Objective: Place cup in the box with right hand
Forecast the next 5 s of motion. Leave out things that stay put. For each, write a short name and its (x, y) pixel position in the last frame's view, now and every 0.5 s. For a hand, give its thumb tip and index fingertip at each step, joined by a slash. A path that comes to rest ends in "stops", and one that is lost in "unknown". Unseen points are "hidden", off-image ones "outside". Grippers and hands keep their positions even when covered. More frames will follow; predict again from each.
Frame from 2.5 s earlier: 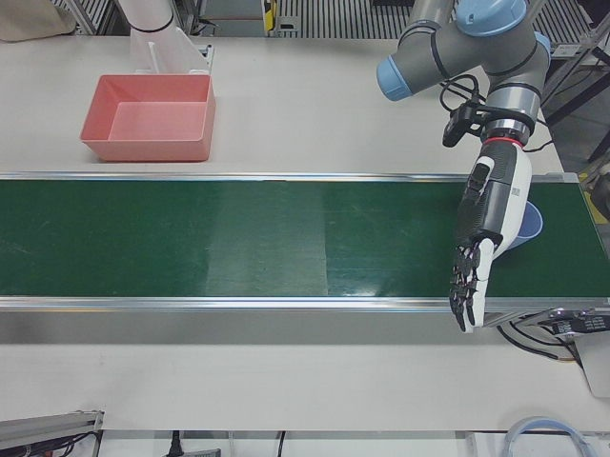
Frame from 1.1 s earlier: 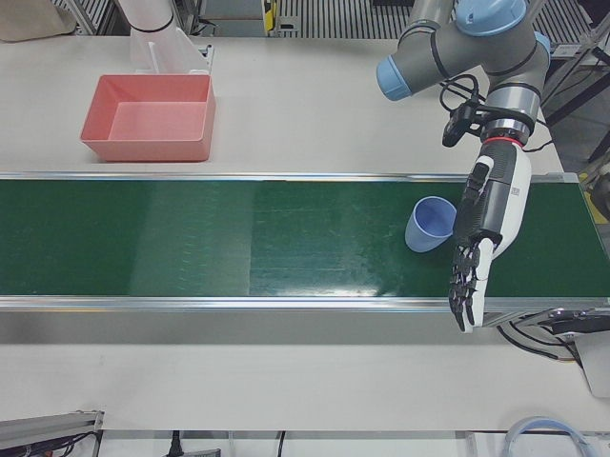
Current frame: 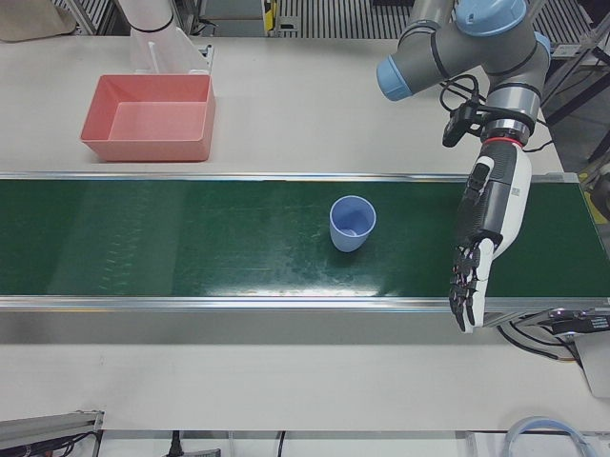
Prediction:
blue plastic cup: (352, 224) (322, 223) (292, 223) (258, 223) (223, 223) (187, 222) (151, 222) (125, 222) (91, 222) (59, 221) (29, 221)

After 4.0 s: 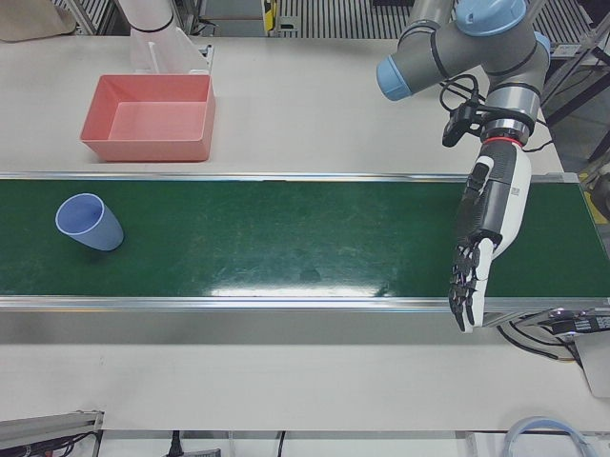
blue plastic cup: (90, 222) (57, 221) (28, 221) (15, 221) (2, 221) hidden hidden hidden hidden hidden hidden

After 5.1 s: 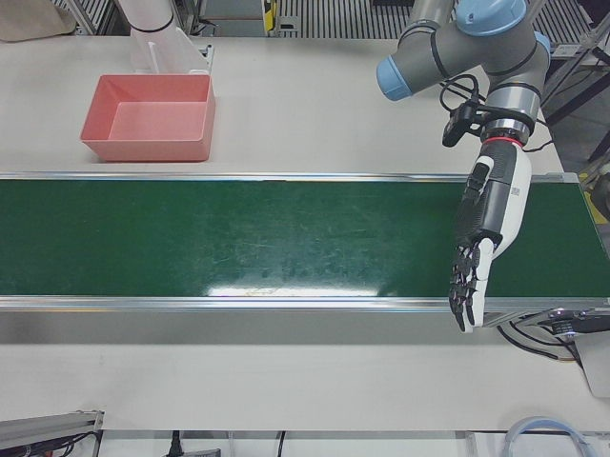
blue plastic cup: hidden hidden hidden (21, 93) (35, 89) (61, 80) (87, 72) (90, 72) (107, 87) (124, 102) (135, 112)
left robot hand: outside outside outside (43, 80)/(50, 98) (56, 75)/(65, 94) (79, 65)/(92, 87) (102, 55)/(118, 80) (105, 49)/(125, 92) outside outside outside

